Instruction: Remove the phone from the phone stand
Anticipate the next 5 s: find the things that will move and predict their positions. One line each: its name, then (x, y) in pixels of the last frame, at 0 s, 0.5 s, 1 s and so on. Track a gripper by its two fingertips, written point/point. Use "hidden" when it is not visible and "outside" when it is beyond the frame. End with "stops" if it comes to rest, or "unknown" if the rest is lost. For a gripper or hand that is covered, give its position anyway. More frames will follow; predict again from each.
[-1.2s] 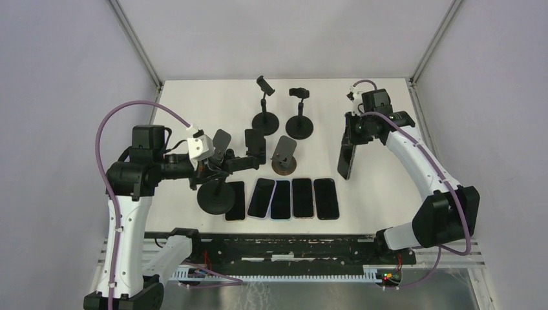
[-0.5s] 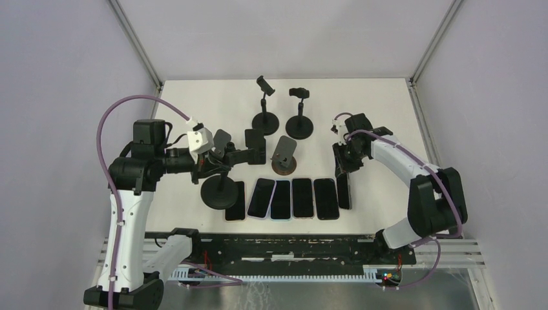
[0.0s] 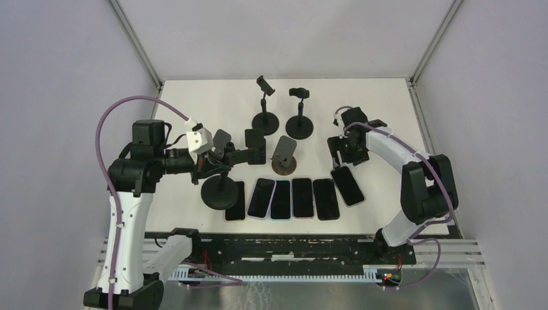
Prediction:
black clamp phone stand with round base: (224, 179) (225, 181) (226, 182) (227, 183) (287, 150) (340, 121) (344, 121) (336, 120) stops
robot's left gripper: (230, 165)/(230, 165) (232, 167)/(232, 167) (232, 169)/(232, 169) (231, 167)/(233, 174) (226, 155)/(233, 182) (209, 135)/(227, 154) (205, 141)/(225, 157) (205, 141)/(225, 156) (187, 138)/(209, 148) (181, 161)/(202, 164) (188, 158)/(208, 160)
robot's right gripper: (335, 168)/(353, 164) (287, 128)/(304, 116) (245, 168)/(248, 147) (238, 168)/(239, 163) (291, 137)/(295, 132) (332, 105)/(339, 103) (338, 98)/(344, 98) (328, 102)/(347, 99) (356, 107)/(382, 104) (382, 166)/(408, 174) (391, 162)/(414, 174)

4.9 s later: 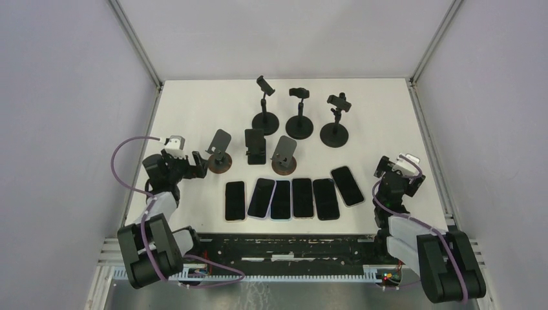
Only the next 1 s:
robot's left gripper: (188, 159)/(208, 161) (199, 149)/(218, 151) (201, 147)/(222, 148)
robot's right gripper: (390, 163)/(414, 175) (393, 153)/(417, 166) (373, 149)/(399, 153)

